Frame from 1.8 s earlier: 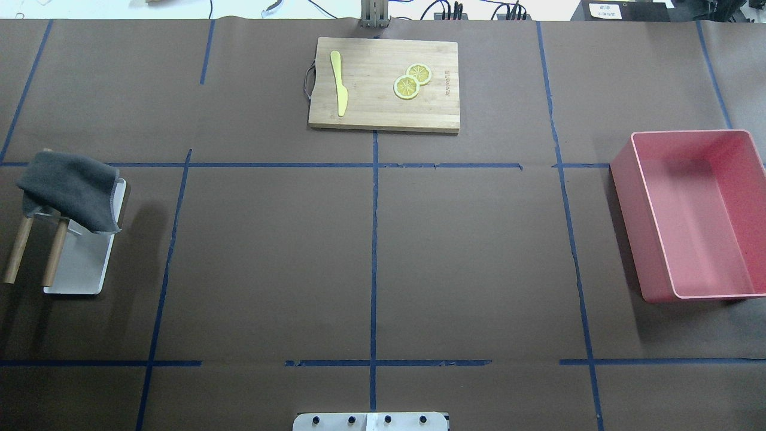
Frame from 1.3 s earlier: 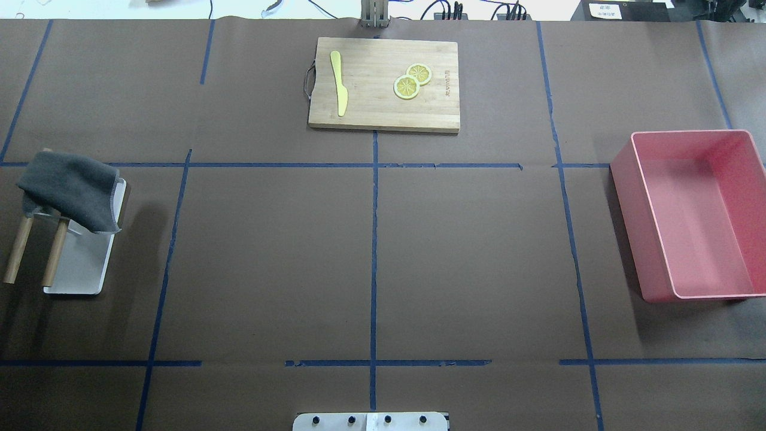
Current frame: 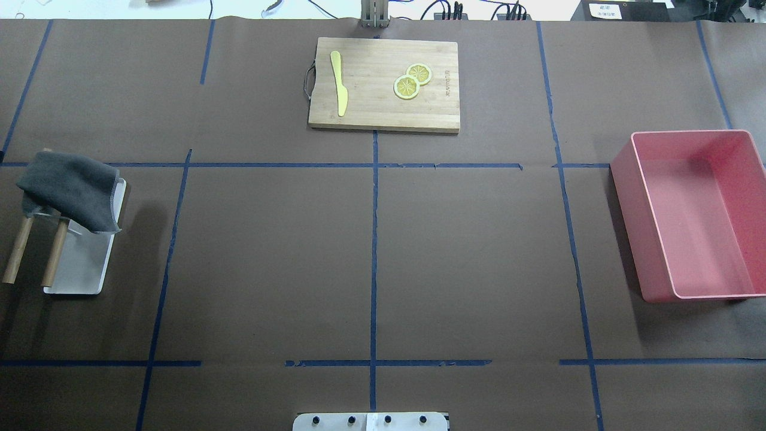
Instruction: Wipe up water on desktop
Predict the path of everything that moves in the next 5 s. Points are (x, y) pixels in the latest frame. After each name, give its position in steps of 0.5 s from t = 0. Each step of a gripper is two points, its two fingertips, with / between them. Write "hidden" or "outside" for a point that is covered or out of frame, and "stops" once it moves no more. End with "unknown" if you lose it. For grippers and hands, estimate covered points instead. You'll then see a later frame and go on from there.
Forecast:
gray and pink cloth: (72, 189) (72, 189) (73, 188) (76, 187) (75, 180) (95, 172) (182, 169) (268, 166) (324, 172) (351, 170) (380, 181)
robot's left gripper: outside outside/(37, 174) (13, 184)/(54, 178) (35, 182)/(47, 180) (39, 175)/(42, 175) (66, 147)/(70, 146) (159, 138)/(162, 136) (259, 156)/(262, 154) (313, 159)/(317, 158) (352, 154)/(356, 151) (370, 166)/(373, 164)
robot's right gripper: outside outside outside outside outside outside (723, 169)/(758, 167) (643, 164)/(683, 163) (516, 176)/(563, 179) (426, 196)/(476, 196) (395, 213)/(447, 204)

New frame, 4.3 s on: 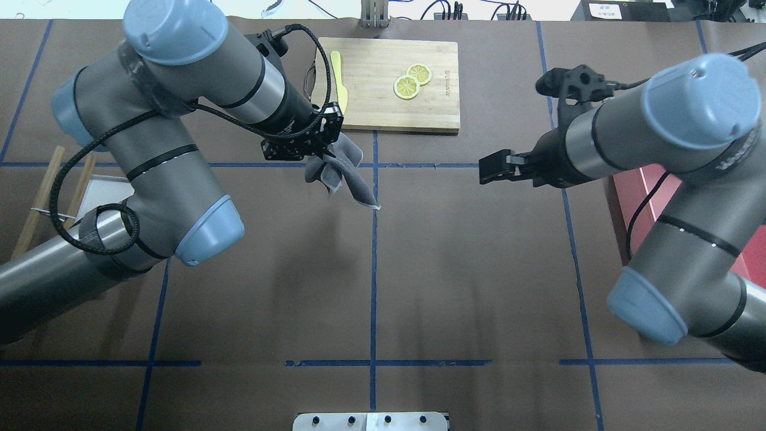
gray and pink cloth: (341, 168) (374, 176) (386, 194) (394, 208) (398, 215) (400, 216) (401, 218) (401, 219) (402, 217) (449, 224) (530, 238)
robot's left gripper: (343, 154)/(346, 152) (365, 160)/(369, 157) (379, 181)/(383, 179) (389, 195)/(392, 192) (395, 202)/(399, 199) (399, 204)/(402, 201) (400, 207)/(403, 204) (397, 209)/(405, 203) (377, 205)/(411, 180) (297, 159)/(342, 125) (219, 133)/(265, 107)
robot's right gripper: (449, 189)/(498, 191) (398, 210)/(450, 204) (389, 222)/(441, 207) (388, 225)/(439, 205) (387, 231)/(436, 210) (388, 237)/(429, 218) (399, 231)/(418, 222) (406, 228)/(409, 227) (406, 229)/(409, 227) (440, 238)/(444, 237) (533, 235)/(536, 235)

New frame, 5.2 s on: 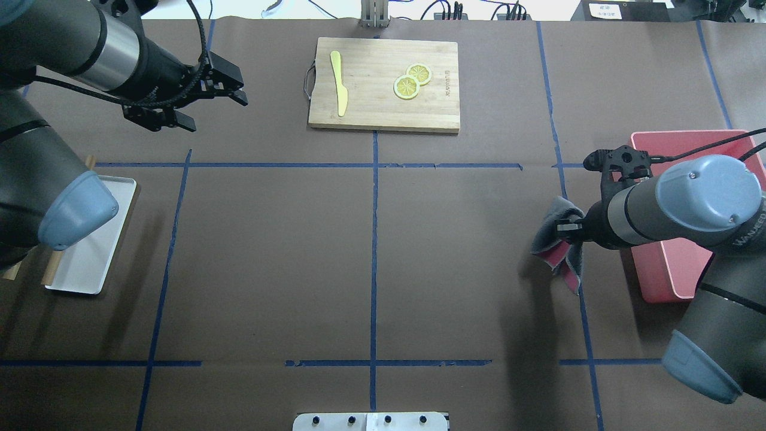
gray and pink cloth: (560, 243) (535, 259) (433, 274) (418, 270) (492, 254) (508, 260) (438, 266) (482, 265) (526, 264) (512, 272) (432, 266)
robot's left gripper: (196, 125)/(243, 101) (148, 103)/(196, 82) (114, 93)/(163, 76) (102, 98)/(152, 85) (90, 101)/(141, 90) (87, 100)/(138, 89) (86, 99)/(137, 89) (84, 98)/(135, 87) (78, 94)/(128, 82) stops
robot's right gripper: (563, 241)/(566, 241) (535, 257)/(538, 257) (424, 263)/(427, 263) (425, 258)/(428, 259) (523, 245)/(526, 246) (508, 255)/(511, 255) (416, 256)/(419, 257) (426, 259)/(429, 260) (526, 258)/(529, 259) (506, 262)/(509, 262) (421, 256)/(424, 256)

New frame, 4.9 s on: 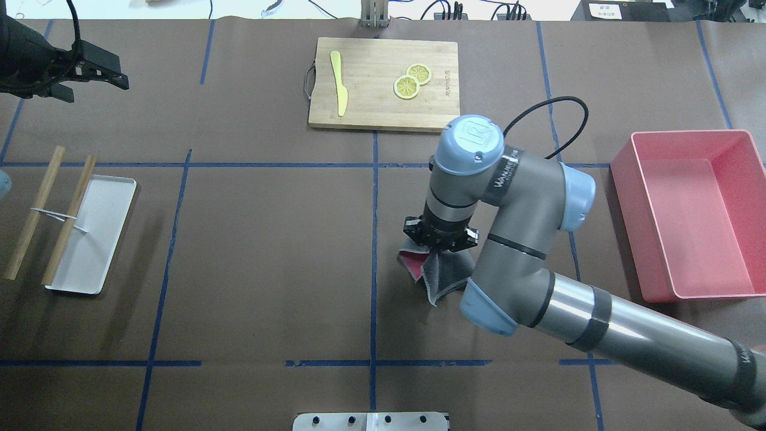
gray and pink cloth: (436, 267) (414, 264) (526, 243) (657, 214) (723, 224) (706, 235) stops
robot's left gripper: (73, 96)/(124, 84) (73, 96)/(124, 84) (73, 96)/(124, 85) (73, 97)/(124, 85) (71, 99)/(122, 87) (65, 104)/(116, 95) (17, 130)/(69, 135) outside outside outside outside
robot's right gripper: (436, 258)/(438, 258) (426, 256)/(429, 257) (532, 238)/(535, 238) (675, 211)/(679, 211) (756, 222)/(760, 221) (744, 220)/outside outside outside outside stops

